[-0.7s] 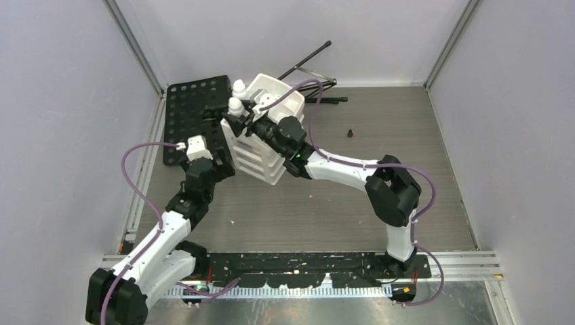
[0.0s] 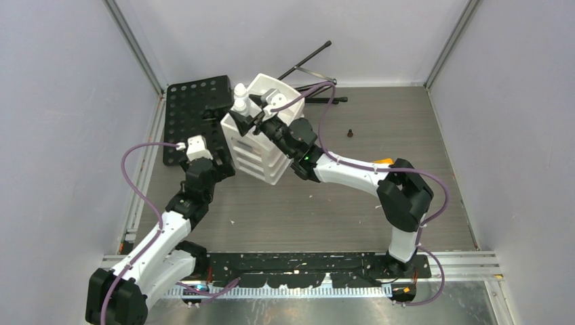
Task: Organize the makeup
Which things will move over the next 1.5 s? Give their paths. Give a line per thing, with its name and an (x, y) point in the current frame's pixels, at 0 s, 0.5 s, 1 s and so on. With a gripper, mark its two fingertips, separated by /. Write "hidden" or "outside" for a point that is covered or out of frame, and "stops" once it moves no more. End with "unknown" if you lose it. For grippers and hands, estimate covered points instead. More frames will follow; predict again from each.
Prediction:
robot's left gripper: (204, 165)/(228, 158) (199, 165)/(223, 157) (192, 176)/(216, 166) (192, 185)/(217, 177)
robot's right gripper: (230, 110)/(248, 95) (249, 115)/(270, 99) (309, 146)/(332, 139) (333, 171)/(357, 171)

